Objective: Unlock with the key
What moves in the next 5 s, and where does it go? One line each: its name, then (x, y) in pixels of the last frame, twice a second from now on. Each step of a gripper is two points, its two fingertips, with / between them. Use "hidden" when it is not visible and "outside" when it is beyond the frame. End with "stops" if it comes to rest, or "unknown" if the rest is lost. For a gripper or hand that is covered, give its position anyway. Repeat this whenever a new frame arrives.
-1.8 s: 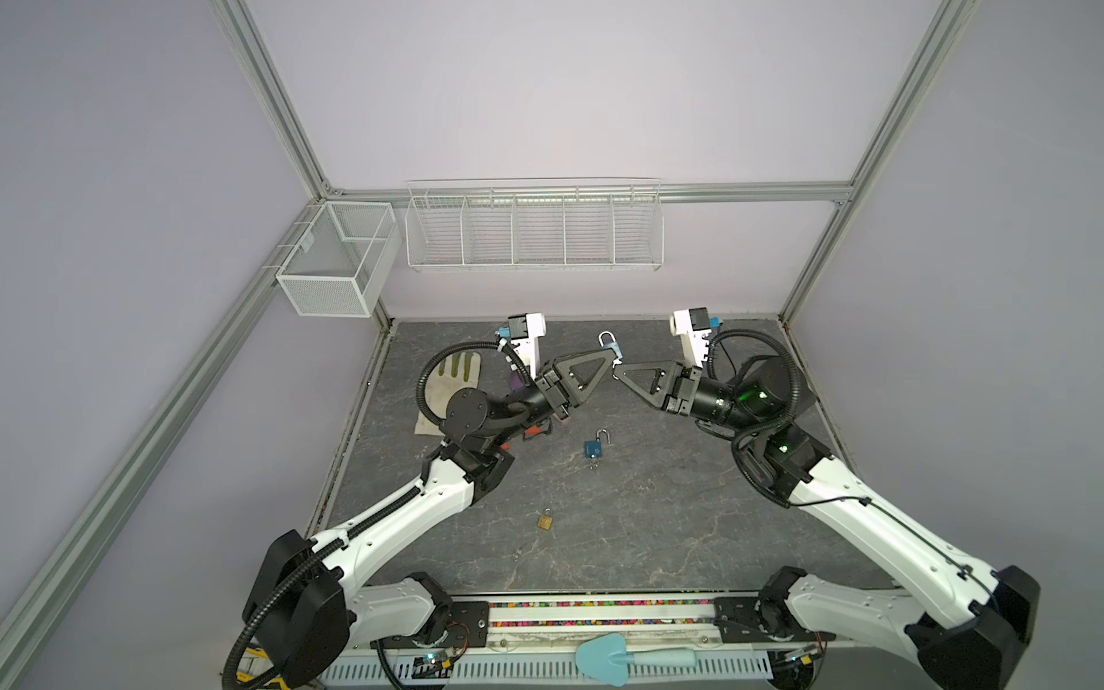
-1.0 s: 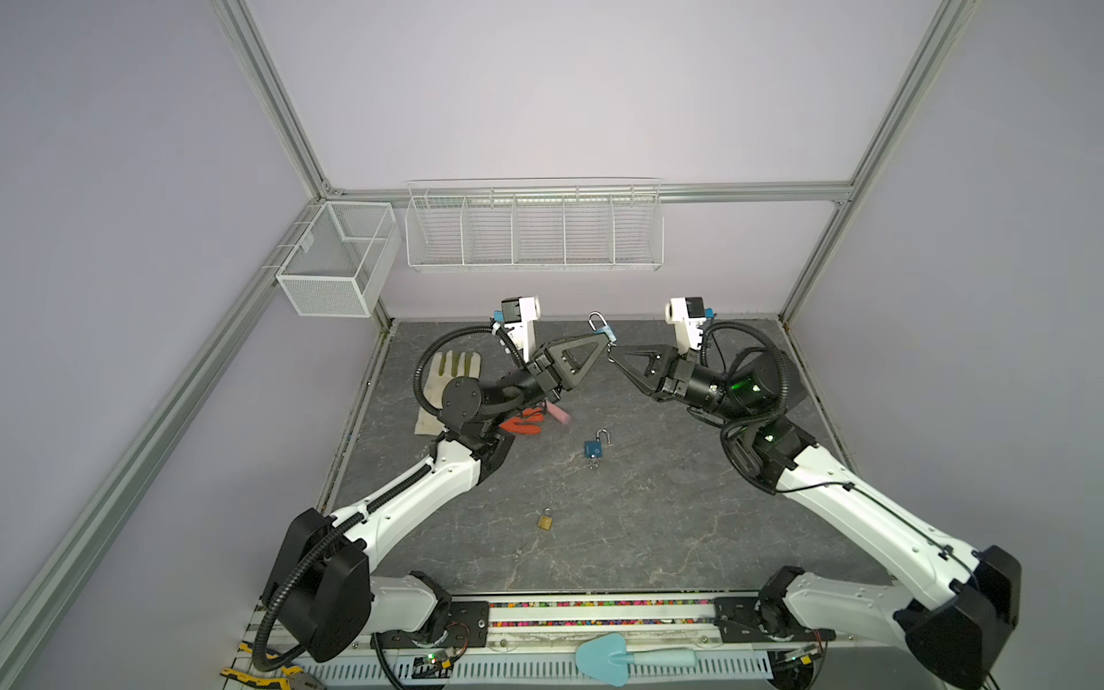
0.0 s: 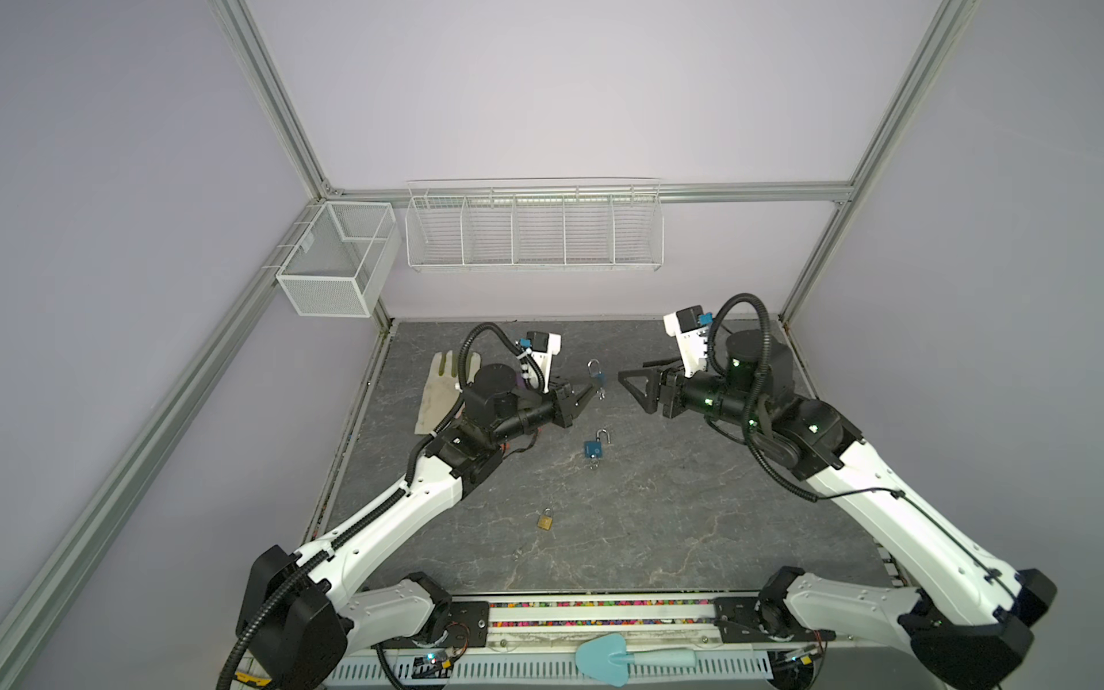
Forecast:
small blue padlock: (597, 374) (602, 389) (607, 404) (610, 417) (609, 421) (618, 422) (622, 424) (626, 426) (643, 426) (662, 457) (664, 461)
robot's left gripper: (597, 383)/(600, 383) (604, 415)/(607, 417) (607, 419)/(610, 420) (606, 419)/(609, 422) (603, 426)/(606, 429) (611, 426)/(614, 428) (619, 430)/(622, 433) (620, 430)/(623, 433) (637, 435)/(640, 438) (658, 465)/(661, 465) (667, 467)/(670, 466)
robot's right gripper: (618, 376)/(642, 367) (603, 395)/(634, 380) (596, 395)/(629, 379) (605, 394)/(642, 377) (617, 400)/(657, 381) (637, 400)/(680, 381) (635, 418)/(676, 400) (638, 418)/(680, 400) (662, 409)/(708, 396) (692, 421)/(738, 428) (696, 421)/(741, 432)

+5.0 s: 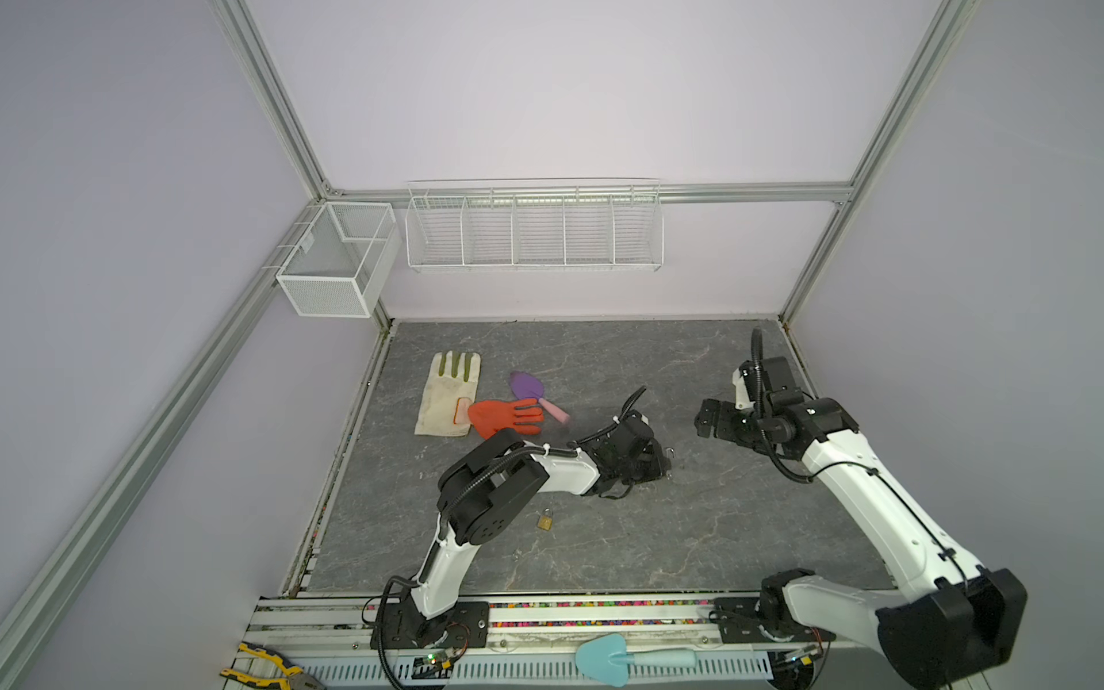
robot's left gripper: (667, 467)/(670, 466) (659, 466)/(673, 463) (646, 454)/(665, 451) (599, 430)/(619, 428) (528, 462)/(549, 459) (499, 527)/(520, 520) (508, 549)/(527, 540) (521, 554)/(540, 544) (528, 541)/(545, 531) (485, 510)/(501, 497) (460, 494)/(475, 480)
robot's right gripper: (696, 421)/(741, 432) (697, 423)/(741, 434) (695, 421)/(739, 431) (662, 435)/(706, 435) (598, 489)/(638, 474) (573, 527)/(612, 508) (574, 524)/(613, 505) (577, 520)/(616, 501) (579, 522)/(613, 501) (551, 560)/(562, 533) (533, 559)/(534, 541)

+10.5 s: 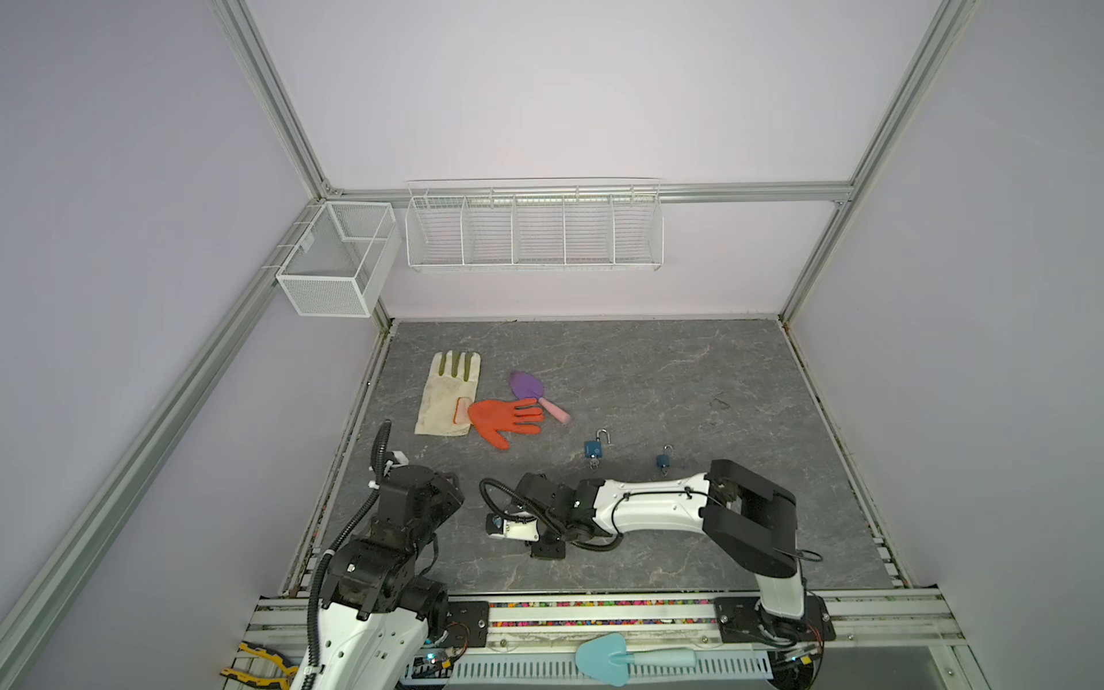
small silver key: hidden hidden hidden (604, 376) (597, 368) (585, 364) (571, 367) (568, 371) (558, 371) (550, 373) (549, 378)
robot's left gripper: (439, 492)/(455, 477) (442, 487)/(458, 472) (477, 447)/(490, 431) (538, 404)/(547, 388) (565, 382)/(569, 363) (570, 389)/(566, 365) (574, 390)/(568, 364) (564, 386)/(555, 363) (563, 388)/(554, 364) (553, 388)/(542, 365) (548, 383)/(541, 371)
robot's right gripper: (527, 544)/(527, 537) (529, 524)/(529, 521) (554, 464)/(555, 462) (604, 388)/(605, 387) (601, 365)/(602, 365) (586, 363)/(587, 363) (572, 369)/(573, 369) (568, 372)/(569, 371) (557, 369)/(558, 369) (551, 376)/(553, 375) (550, 379)/(551, 378)

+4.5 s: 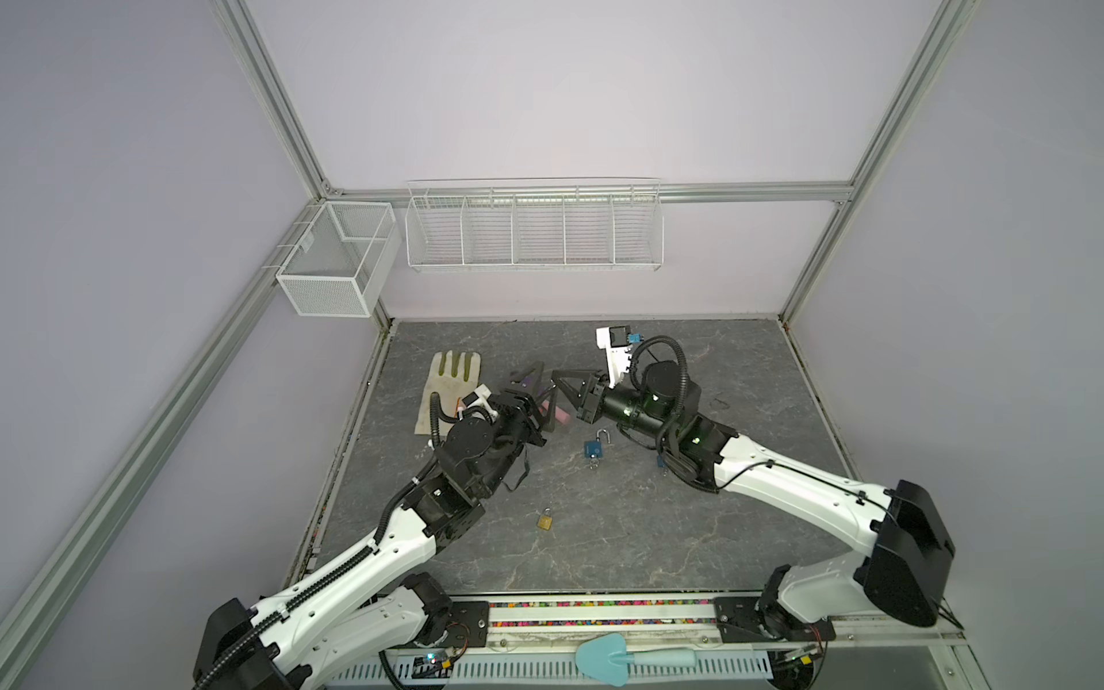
small silver key: (550, 373) (549, 378) (552, 376) (575, 374) (605, 374) (611, 376) (615, 376) (618, 378) (616, 385) (613, 381) (593, 373)
robot's left gripper: (554, 388)/(542, 365) (548, 383)/(541, 370) (547, 379)/(546, 377) (555, 368)/(555, 367) (610, 362)/(611, 362) (619, 362)/(619, 362) (618, 362)/(619, 362) (617, 363)/(619, 364) (589, 352)/(601, 356) (575, 371)/(590, 363) (557, 367)/(571, 353)
robot's right gripper: (551, 375)/(552, 375) (550, 379)/(551, 378) (554, 378)/(556, 377) (576, 381)/(587, 375) (605, 388)/(610, 385) (614, 385)/(615, 383) (611, 383)/(611, 382) (612, 385)/(612, 384) (617, 397)/(618, 395) (615, 389)/(617, 387) (592, 375)/(594, 373)

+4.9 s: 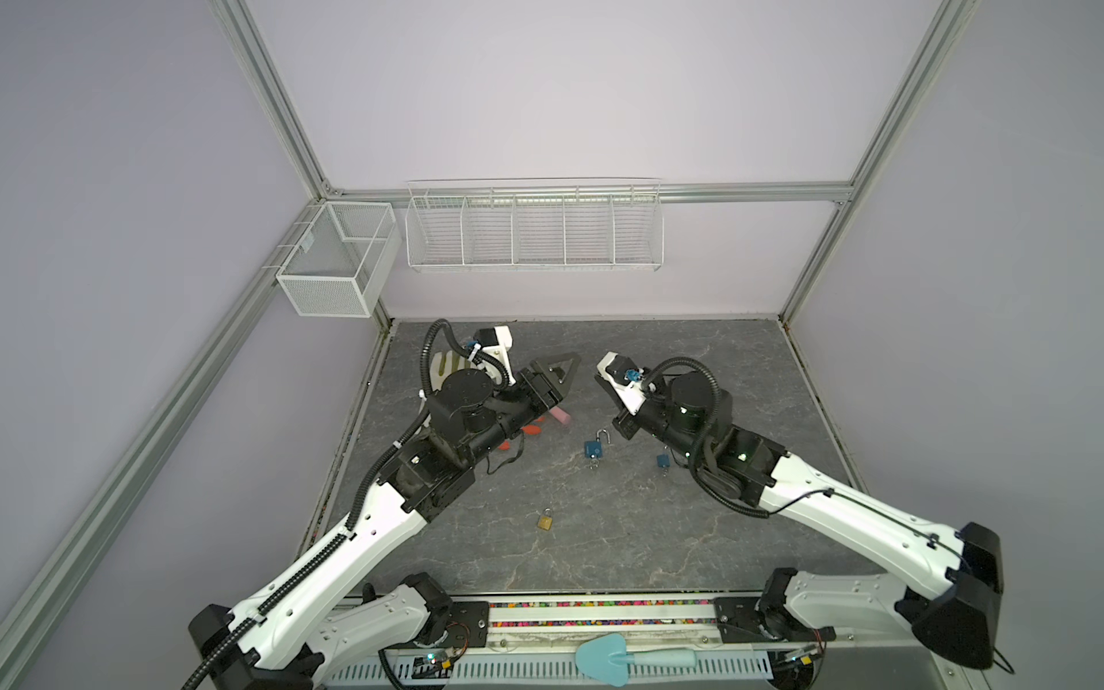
small silver key: (597, 376) (567, 354) (543, 354) (534, 355) (533, 355) (530, 357) (532, 353) (537, 337) (565, 342) (587, 351) (589, 355)
robot's left gripper: (562, 370)/(577, 357) (535, 360)/(544, 341) (520, 355)/(525, 340) (531, 362)/(535, 354) (532, 359)/(535, 355) (530, 356)/(531, 355) (529, 354)/(530, 353) (531, 327)/(532, 326) (567, 338)/(568, 338) (584, 344)/(585, 344) (588, 347)/(589, 347)
robot's right gripper: (596, 378)/(597, 376) (577, 354)/(579, 352) (546, 356)/(547, 355) (537, 354)/(538, 353) (538, 354)/(538, 353) (536, 357)/(537, 356) (535, 362)/(538, 355) (568, 371)/(586, 341) (605, 380)/(618, 366) (602, 367)/(603, 363) (590, 358)/(589, 356)

